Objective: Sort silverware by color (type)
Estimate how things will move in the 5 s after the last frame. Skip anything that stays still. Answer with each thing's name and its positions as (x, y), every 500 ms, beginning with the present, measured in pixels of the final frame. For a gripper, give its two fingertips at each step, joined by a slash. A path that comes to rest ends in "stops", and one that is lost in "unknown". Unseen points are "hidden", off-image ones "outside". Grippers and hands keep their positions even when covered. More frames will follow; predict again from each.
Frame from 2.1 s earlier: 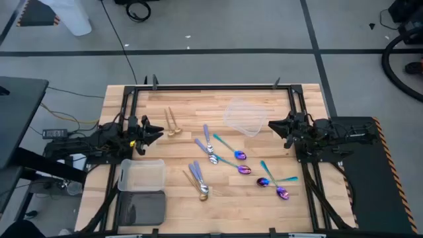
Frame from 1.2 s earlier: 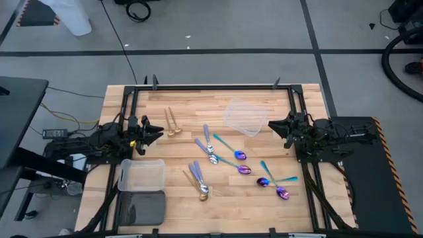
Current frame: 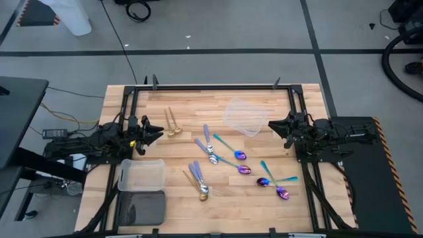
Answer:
iridescent spoon with teal handle: (276, 180) (276, 180) (276, 180) (276, 180) (276, 180) (276, 180) (276, 180) (276, 180) (272, 176) (262, 163) (253, 141)
robot's left gripper: (164, 129)/(163, 133) (160, 123)/(159, 127) (164, 120)/(164, 124) (168, 121)/(169, 125) stops
robot's right gripper: (268, 124)/(269, 122) (275, 111)/(275, 109) (269, 113)/(269, 111) (248, 130)/(250, 128) (253, 154)/(254, 152) (273, 174)/(273, 167) (277, 179)/(277, 174) (280, 183)/(280, 178) (279, 179)/(279, 179) (265, 166)/(266, 166) (247, 142)/(247, 142)

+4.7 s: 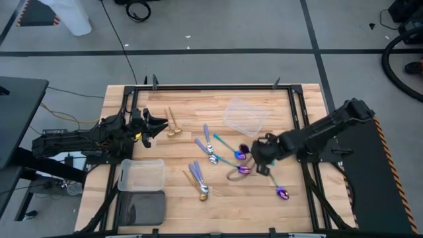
iridescent spoon with teal handle: (257, 155) (250, 132) (242, 108) (244, 111) (246, 114) (248, 117) stops
robot's left gripper: (168, 120)/(169, 124) (169, 119)/(170, 123) (174, 123)/(175, 127) (175, 125)/(176, 129) stops
robot's right gripper: (258, 157)/(258, 156) (242, 130)/(242, 129) (243, 111)/(243, 110) (247, 118)/(247, 118) (249, 120)/(250, 119) (245, 116)/(251, 112) (242, 116)/(246, 109) (248, 136)/(244, 130) (258, 159)/(252, 156) (270, 172)/(263, 170) (276, 176)/(269, 176)

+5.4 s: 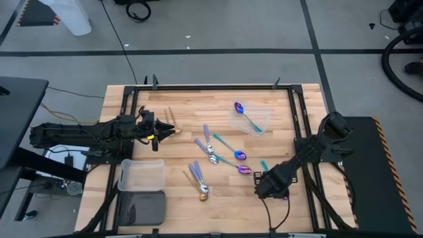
iridescent spoon with teal handle: (275, 181) (275, 181) (274, 181) hidden (274, 180) (266, 173) (260, 165) (256, 157) (250, 144) (245, 131) (244, 112)
robot's right gripper: (277, 180)/(271, 180) (278, 183)/(273, 183) (275, 185)/(275, 185) (274, 186)/(274, 185) (275, 183)/(275, 183) (266, 178)/(265, 177) (255, 165)/(255, 165) (253, 165)/(253, 165) (250, 159)/(250, 158) (240, 138)/(240, 138) (237, 115)/(237, 114)

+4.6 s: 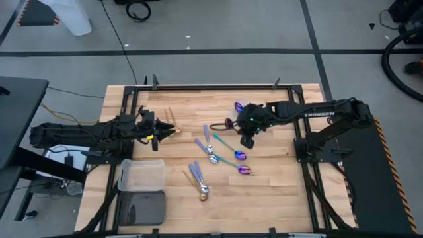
iridescent spoon with teal handle: (244, 126) (245, 108) (248, 103) (250, 104) (252, 110) (253, 114) (251, 119) stops
robot's right gripper: (238, 133)/(238, 132) (238, 112)/(238, 112) (241, 104)/(241, 104) (245, 107)/(246, 107) (246, 113)/(247, 112) (249, 118)/(249, 117) (249, 118)/(251, 116) (238, 117)/(240, 115) (234, 134)/(235, 131) (237, 151)/(237, 148) (235, 161)/(232, 159)

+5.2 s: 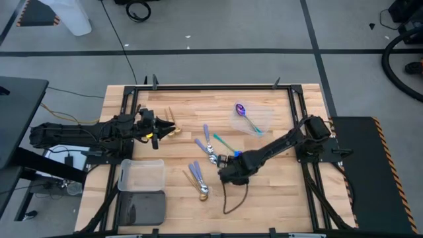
iridescent spoon with teal handle: (234, 165) (234, 165) (234, 165) (233, 165) (231, 163) (232, 167) (230, 168) (227, 168) (223, 169) (222, 161) (220, 151)
robot's right gripper: (235, 162)/(232, 161) (235, 165)/(230, 167) (235, 163)/(230, 166) (234, 164)/(230, 166) (235, 166)/(233, 167) (234, 169)/(234, 169) (232, 179)/(231, 179) (232, 180)/(231, 179) (224, 175)/(224, 175) (219, 159)/(219, 159) (218, 148)/(218, 148)

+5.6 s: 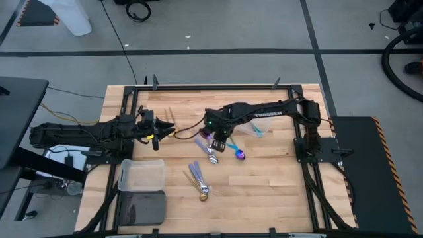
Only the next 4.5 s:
iridescent spoon with teal handle: (219, 139) (218, 123) (229, 108) (237, 109) (245, 111) (249, 114) (250, 118) stops
robot's left gripper: (175, 125)/(176, 129) (175, 125)/(176, 129) (175, 125)/(176, 129) (174, 126)/(176, 130) (174, 126)/(176, 130) (174, 126)/(176, 130) (174, 126)/(176, 130) (174, 126)/(176, 130) (173, 128)/(175, 132) (171, 137)/(173, 140)
robot's right gripper: (217, 141)/(217, 141) (217, 124)/(217, 123) (228, 108)/(228, 108) (244, 101)/(244, 100) (248, 106)/(248, 106) (249, 113)/(249, 113) (250, 118)/(250, 118) (249, 120)/(252, 117) (240, 114)/(243, 110) (223, 124)/(224, 119)

